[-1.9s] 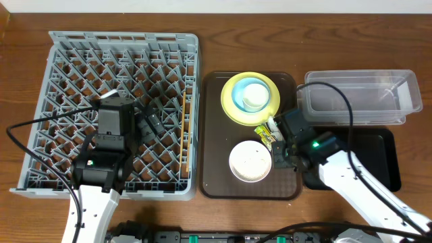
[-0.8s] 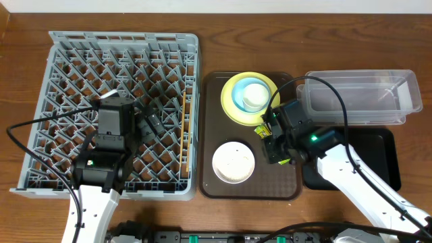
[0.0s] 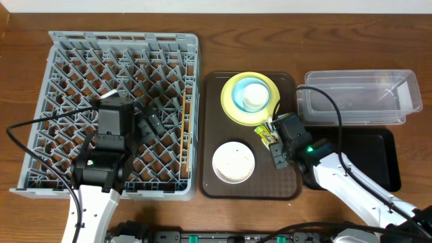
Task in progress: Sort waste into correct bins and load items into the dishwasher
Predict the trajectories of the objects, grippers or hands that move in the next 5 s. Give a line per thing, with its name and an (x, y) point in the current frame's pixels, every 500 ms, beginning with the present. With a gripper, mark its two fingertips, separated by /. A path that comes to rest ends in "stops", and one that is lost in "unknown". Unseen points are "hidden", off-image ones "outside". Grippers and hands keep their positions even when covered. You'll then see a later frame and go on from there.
yellow-green snack wrapper: (273, 144) (273, 144) (271, 146) (270, 147) (268, 148) (283, 131) (311, 118) (357, 96) (354, 85) (335, 99) (334, 103)
robot's right gripper: (277, 151)/(293, 147) (273, 155)/(288, 150) (272, 155)/(286, 150) (276, 158)/(281, 157) (271, 158)/(271, 158) (261, 140)/(261, 140) (315, 137)/(315, 137) (350, 122)/(350, 122) (349, 85)/(349, 85) (326, 92)/(347, 99) (288, 117)/(303, 118)

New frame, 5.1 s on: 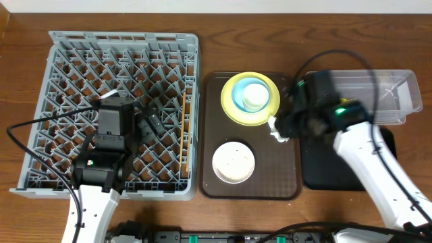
crumpled white tissue: (278, 129) (278, 129) (278, 129) (278, 129) (278, 129) (278, 128) (275, 127) (284, 104) (350, 88) (352, 91) (344, 107)
robot's right gripper: (278, 125)/(293, 124) (271, 137)/(290, 133) (271, 144)/(290, 140) (273, 142)/(292, 139) (273, 134)/(293, 131) (274, 137)/(293, 134) (281, 136)/(282, 136) (290, 114)/(290, 114) (355, 100)/(355, 100) (354, 93)/(365, 95) (333, 112)/(369, 118)

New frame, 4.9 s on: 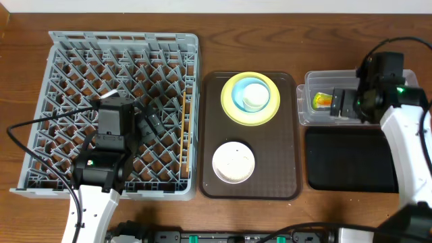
robot's right gripper: (336, 107)/(372, 112) (339, 138)/(344, 139) (323, 160)/(323, 160) (326, 165)/(326, 165) (310, 156)/(311, 156) (307, 157)/(309, 158) (310, 141)/(318, 142) (307, 152)/(312, 152) (306, 155)/(312, 156) (307, 150)/(314, 150) (297, 139)/(303, 139)

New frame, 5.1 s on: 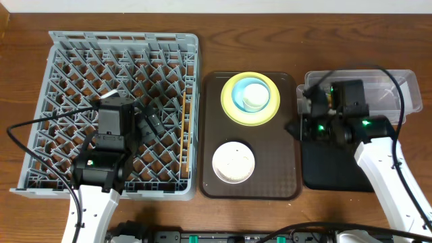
white bowl: (234, 163) (234, 163) (234, 162) (234, 162) (235, 160) (245, 153) (266, 146) (267, 146) (267, 146) (267, 146) (292, 143)
robot's right gripper: (286, 126)/(290, 127) (228, 143)/(228, 143) (238, 148)/(238, 148) (248, 147)/(248, 147) (244, 149)/(245, 149) (263, 147)/(264, 147) (273, 137)/(279, 136) (246, 142)/(262, 138) (243, 155)/(252, 152) (250, 157)/(251, 157) (256, 157)/(256, 157)

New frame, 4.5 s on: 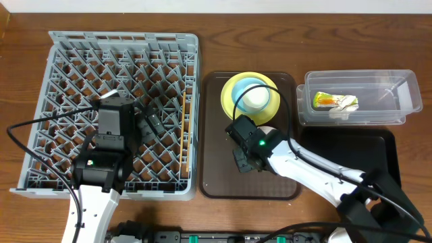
white bowl: (265, 146) (290, 143) (315, 140) (337, 140) (342, 152) (346, 156) (352, 151) (358, 151) stops
robot's right gripper: (249, 158)/(251, 157) (255, 157)/(255, 157) (288, 139)/(288, 139) (327, 129)/(327, 129) (334, 142)/(334, 142) (345, 146)/(345, 146) (353, 143)/(353, 143) (358, 142)/(358, 142) (365, 142)/(365, 142) stops

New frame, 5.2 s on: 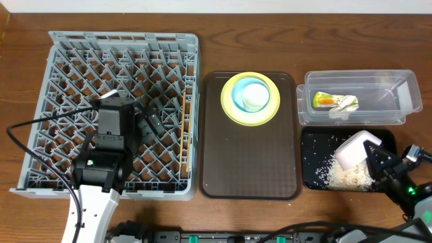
white bowl: (358, 150) (351, 142) (320, 142) (266, 148) (243, 161) (238, 166) stops
robot's left gripper: (120, 130)/(151, 113) (120, 130)/(151, 113) (120, 130)/(151, 113) (120, 130)/(151, 113) (120, 130)/(151, 113) (120, 130)/(151, 113) (120, 130)/(151, 113) (120, 130)/(151, 113) (120, 130)/(151, 113) (120, 130)/(151, 113) (124, 119)/(155, 102)
robot's right gripper: (365, 143)/(365, 143) (355, 137)/(355, 137) (301, 137)/(301, 137) (242, 150)/(242, 150) (227, 163)/(241, 157) (280, 120)/(300, 121) (378, 136)/(408, 158) (336, 131)/(374, 130) (304, 138)/(336, 124) stops

